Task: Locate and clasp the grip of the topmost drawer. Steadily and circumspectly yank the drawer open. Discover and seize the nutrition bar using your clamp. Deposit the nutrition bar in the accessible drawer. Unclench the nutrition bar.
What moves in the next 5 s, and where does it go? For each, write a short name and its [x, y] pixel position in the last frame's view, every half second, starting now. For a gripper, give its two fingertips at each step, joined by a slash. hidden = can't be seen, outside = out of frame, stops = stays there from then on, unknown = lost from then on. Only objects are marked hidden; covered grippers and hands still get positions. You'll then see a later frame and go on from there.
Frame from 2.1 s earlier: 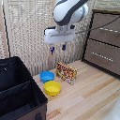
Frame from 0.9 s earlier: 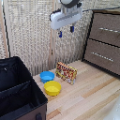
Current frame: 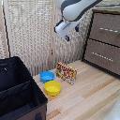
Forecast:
brown fabric drawer with silver handle: [108, 29] [108, 29] [108, 29] [108, 29] [108, 29] [108, 29] [108, 29] [108, 29] [108, 29] [106, 31] [103, 33]
gripper: [77, 32]/[69, 39] [79, 31]/[72, 40] [83, 27]/[77, 37] [94, 25]/[87, 35] [104, 23]/[97, 34] [112, 25]/[106, 36] [115, 27]/[109, 38] [115, 29]/[109, 38] [115, 29]/[114, 31] [110, 31]/[109, 33] [100, 35]/[99, 37]

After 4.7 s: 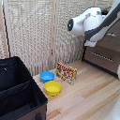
brown fabric drawer with silver handle: [105, 31] [101, 35] stops
gripper: [106, 32]/[105, 34] [96, 37]/[95, 39] [97, 36]/[94, 41] [94, 31]/[90, 42] [89, 31]/[84, 42] [87, 33]/[81, 44] [87, 34]/[80, 44] [84, 39]/[76, 48] [81, 44]/[72, 52] [77, 50]/[68, 56] [75, 55]/[66, 59]

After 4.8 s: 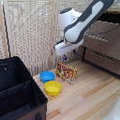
yellow and red nutrition bar box: [66, 73] [66, 73] [66, 73] [66, 73] [65, 73] [65, 73] [65, 72] [66, 72] [67, 65] [68, 52] [69, 40]
gripper: [75, 53]/[66, 58] [76, 56]/[68, 60] [76, 61]/[69, 64] [72, 62]/[65, 66] [69, 63]/[62, 66] [71, 67]/[64, 70] [71, 69]/[65, 73] [69, 70]/[66, 72] [69, 67]/[67, 68] [70, 53]/[68, 54] [72, 38]/[70, 39]

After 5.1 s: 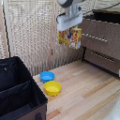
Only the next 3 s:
yellow and red nutrition bar box: [70, 37] [79, 24] [89, 11] [97, 3] hidden hidden [111, 10]
gripper: [73, 35]/[70, 36] [81, 19]/[78, 20] [92, 6]/[88, 8] outside outside outside [118, 1]/[115, 3]

